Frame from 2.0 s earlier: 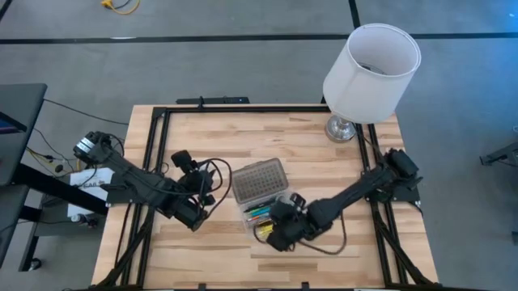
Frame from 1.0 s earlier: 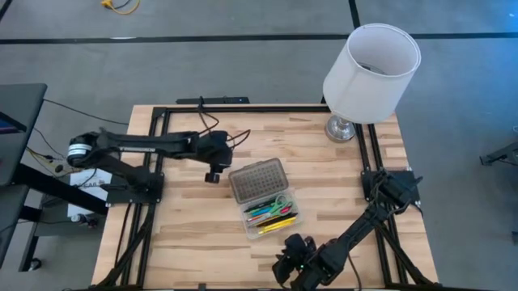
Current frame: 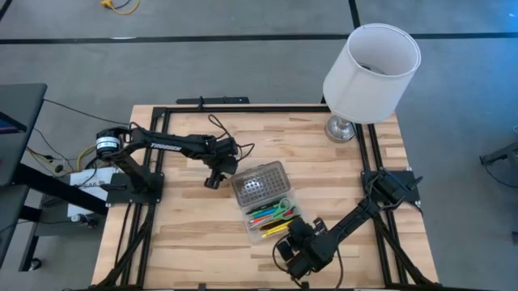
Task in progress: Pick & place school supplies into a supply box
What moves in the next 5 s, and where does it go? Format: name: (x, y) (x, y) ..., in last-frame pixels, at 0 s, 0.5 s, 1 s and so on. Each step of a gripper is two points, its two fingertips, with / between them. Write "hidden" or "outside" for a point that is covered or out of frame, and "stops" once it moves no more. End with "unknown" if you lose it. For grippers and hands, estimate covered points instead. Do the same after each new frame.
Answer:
robot's left gripper: (231, 169)/(228, 177) (233, 170)/(230, 177) (235, 179)/(231, 186) (232, 183)/(228, 190) (228, 186)/(224, 193) (231, 183)/(227, 191) (234, 192)/(229, 200) (241, 197)/(235, 205) (247, 195)/(242, 204) (251, 201)/(246, 210) (254, 201)/(249, 210)
robot's right gripper: (291, 234)/(296, 230) (296, 238)/(301, 234) (298, 230)/(303, 226) (299, 221)/(304, 217) (301, 216)/(305, 212) (299, 217)/(303, 212) (299, 217)/(303, 212) (296, 217)/(300, 213) (293, 216)/(297, 211) (284, 219)/(288, 215) (289, 233)/(293, 228)

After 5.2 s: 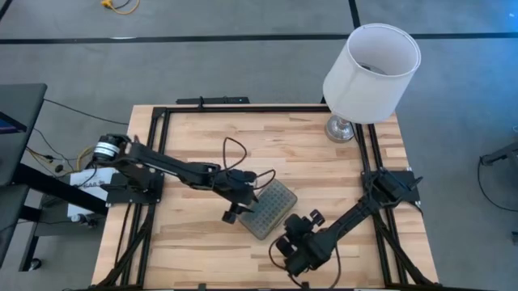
translucent gray supply box: (268, 209) (268, 209) (268, 209) (264, 212) (262, 213) (259, 210) (258, 205) (258, 203) stops
robot's left gripper: (259, 203)/(254, 212) (252, 181)/(251, 189) (250, 190)/(249, 198) (248, 204)/(246, 212) (246, 209)/(244, 217) (242, 206)/(243, 214) (239, 202)/(240, 210) (224, 194)/(226, 202) (227, 194)/(229, 202) (234, 196)/(235, 204) (237, 197)/(238, 206)
robot's right gripper: (290, 226)/(295, 222) (290, 227)/(295, 222) (295, 215)/(300, 212) (288, 209)/(291, 204) (283, 207)/(284, 201) (281, 199)/(282, 196) (279, 196)/(279, 192) (284, 199)/(285, 196) (280, 208)/(282, 205) (278, 204)/(279, 201) (276, 197)/(277, 194)

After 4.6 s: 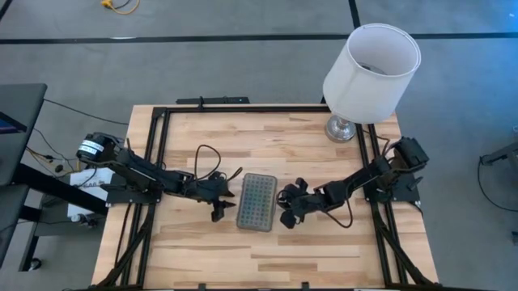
robot's left gripper: (235, 196)/(236, 204) (237, 198)/(238, 206) (237, 198)/(238, 206) (234, 196)/(235, 204) (235, 191)/(237, 199) (236, 191)/(238, 199) (235, 191)/(237, 199) (235, 191)/(236, 199) (232, 188)/(235, 196) stops

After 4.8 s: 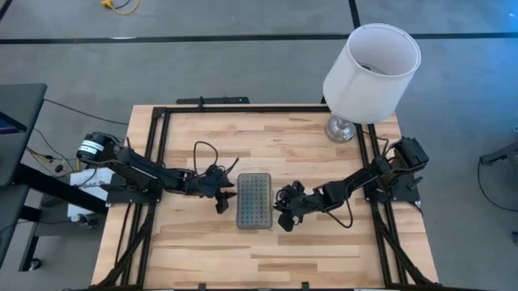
robot's left gripper: (235, 186)/(237, 193) (236, 186)/(238, 193) (236, 186)/(238, 193) (236, 186)/(238, 193) (236, 185)/(238, 192) (235, 187)/(238, 194) (231, 173)/(232, 182) (196, 160)/(195, 170) (185, 159)/(184, 168) (195, 163)/(194, 173) (195, 162)/(194, 172)
robot's right gripper: (274, 207)/(275, 204) (274, 207)/(275, 204) (274, 207)/(276, 204) (274, 207)/(275, 204) (275, 207)/(277, 204) (278, 205)/(279, 202) (282, 193)/(284, 190) (298, 166)/(299, 163) (308, 155)/(309, 151) (317, 154)/(319, 151) (320, 156)/(321, 154)

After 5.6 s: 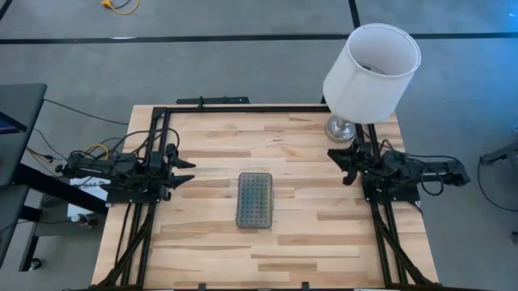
robot's left gripper: (196, 166)/(195, 175) (203, 173)/(202, 182) stops
robot's right gripper: (328, 152)/(328, 149) (325, 157)/(326, 154) (324, 162)/(324, 159) (323, 169)/(323, 166) stops

